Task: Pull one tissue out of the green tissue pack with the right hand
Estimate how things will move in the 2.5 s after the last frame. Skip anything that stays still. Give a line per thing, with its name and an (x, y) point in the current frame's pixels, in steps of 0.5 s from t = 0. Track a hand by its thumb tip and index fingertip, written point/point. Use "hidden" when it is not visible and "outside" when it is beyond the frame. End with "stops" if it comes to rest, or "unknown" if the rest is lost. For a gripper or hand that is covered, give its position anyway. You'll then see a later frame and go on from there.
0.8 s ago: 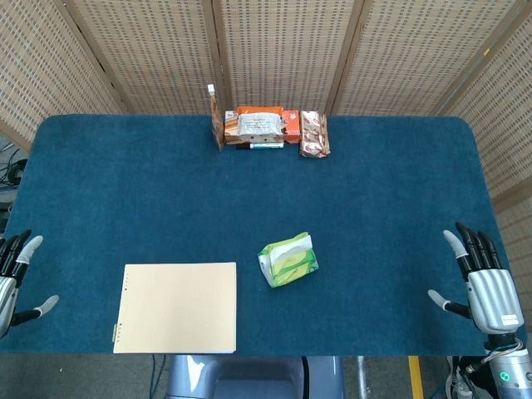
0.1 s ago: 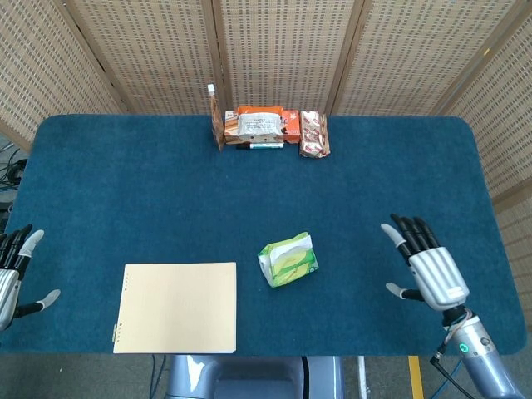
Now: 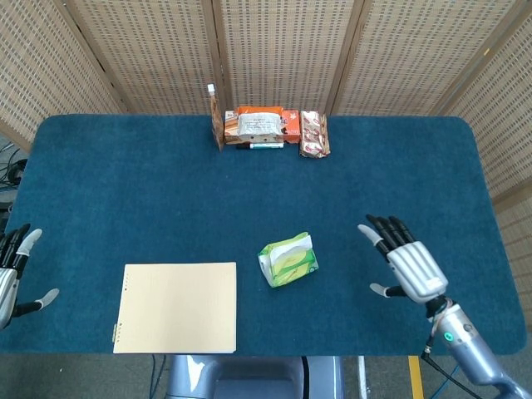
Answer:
white tissue: (289, 250) (289, 250) (289, 249) (287, 229) (288, 191) (295, 180)
left hand: (57, 290)/(40, 230) (56, 284)/(39, 224) (53, 283)/(35, 223) (52, 282)/(33, 222) stops
right hand: (372, 285)/(359, 226) (317, 259)/(301, 229) (307, 252)/(298, 233) (305, 223)/(301, 212) (315, 182)/(316, 173) (324, 172)/(326, 166)

